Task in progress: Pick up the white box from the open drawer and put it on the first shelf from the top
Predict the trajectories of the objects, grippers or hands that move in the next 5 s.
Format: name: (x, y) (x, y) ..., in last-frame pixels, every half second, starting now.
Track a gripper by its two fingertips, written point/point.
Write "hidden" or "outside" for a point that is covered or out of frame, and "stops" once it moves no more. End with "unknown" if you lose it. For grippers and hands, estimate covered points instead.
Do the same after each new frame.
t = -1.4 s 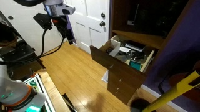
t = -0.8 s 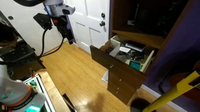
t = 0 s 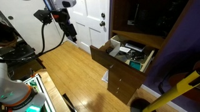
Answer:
white cardboard box: (110, 50) (110, 50) (110, 50) (110, 50) (110, 50) (110, 50) (110, 50) (110, 50) (110, 48) (110, 42) (117, 35)
gripper: (75, 41)/(69, 37) (89, 37)/(80, 34) (104, 40)/(92, 36) (109, 44)/(97, 39) (109, 43)/(98, 39) (116, 48)/(104, 42) (119, 50)/(110, 45) (118, 51)/(115, 49) (118, 48)/(117, 48) (118, 41)/(117, 41) (125, 33)/(124, 33)

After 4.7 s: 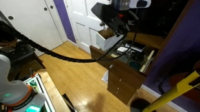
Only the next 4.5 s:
white cardboard box: (109, 38) (123, 31) (130, 29) (136, 28) (142, 27) (142, 28) (142, 29) stops
gripper: (118, 37)/(118, 37) (131, 30)/(131, 30) (145, 27)/(145, 26) (148, 28)/(148, 27) (145, 30)/(145, 29) (145, 29)/(146, 24) (137, 24)/(135, 12) (126, 27)/(119, 17) (122, 30)/(109, 23) (109, 31)/(95, 26)

